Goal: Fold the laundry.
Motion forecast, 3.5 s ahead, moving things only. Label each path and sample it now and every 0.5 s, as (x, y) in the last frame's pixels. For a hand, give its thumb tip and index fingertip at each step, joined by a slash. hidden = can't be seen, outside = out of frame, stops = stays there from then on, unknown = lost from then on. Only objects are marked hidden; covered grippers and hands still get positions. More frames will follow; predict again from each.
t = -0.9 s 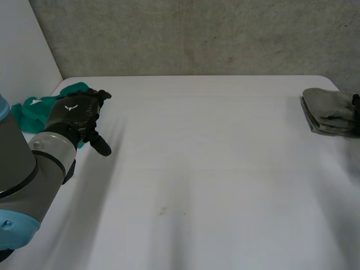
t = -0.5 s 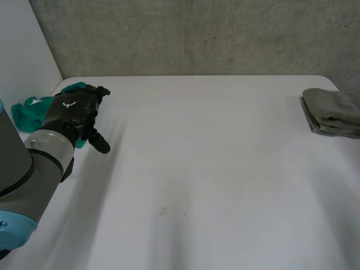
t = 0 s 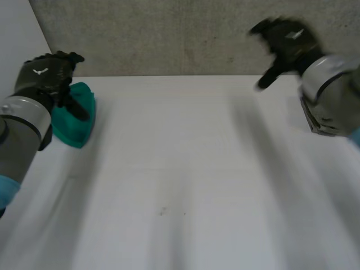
green towel: (59, 115) (59, 115) (66, 116) (83, 126) (112, 152) (141, 178) (145, 178) (213, 168)
left robot hand: (86, 118)/(83, 60) (48, 117)/(54, 75) (63, 115)/(69, 85) (72, 119)/(79, 93) (73, 132)/(83, 101) (74, 146)/(86, 109) (82, 142)/(94, 107) (94, 150)/(110, 115)
right robot hand: (260, 87)/(250, 33) (211, 194)/(187, 143) (216, 193)/(192, 143) (216, 198)/(190, 148) (206, 209)/(179, 159) (197, 220)/(167, 170) (198, 212)/(173, 176) (292, 180)/(267, 143)

